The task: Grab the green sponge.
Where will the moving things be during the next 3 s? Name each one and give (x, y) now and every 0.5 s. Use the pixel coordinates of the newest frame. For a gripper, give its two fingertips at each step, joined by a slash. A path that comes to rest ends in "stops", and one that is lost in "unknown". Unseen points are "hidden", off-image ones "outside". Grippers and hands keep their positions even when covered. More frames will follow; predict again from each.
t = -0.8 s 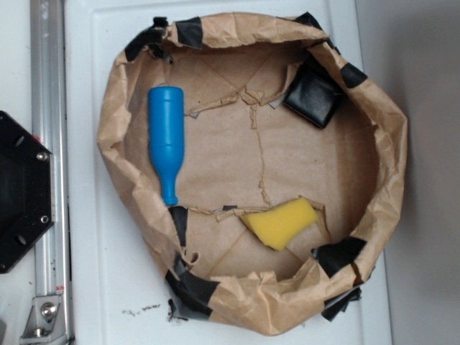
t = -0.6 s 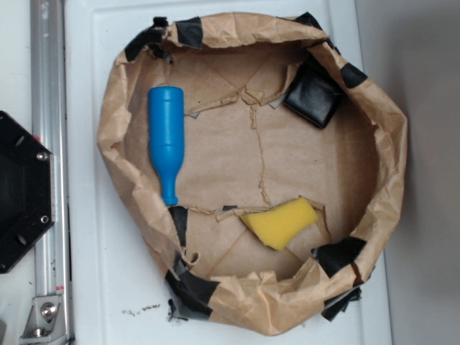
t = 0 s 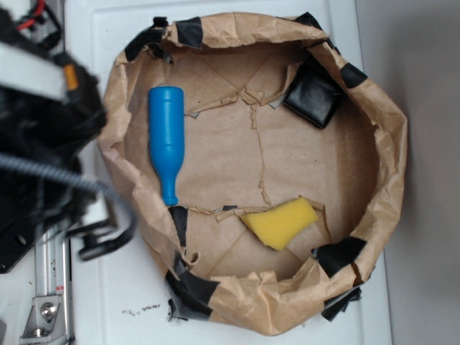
yellow sponge: (280, 224) (280, 224) (280, 224) (286, 231) (288, 229) (271, 184) hidden
black robot gripper: (47, 198)/(40, 133) (152, 183)/(138, 118) (242, 206)/(228, 141) (290, 241)/(275, 181) (293, 241)/(284, 207) (273, 202)/(267, 163) (291, 183)/(286, 144)

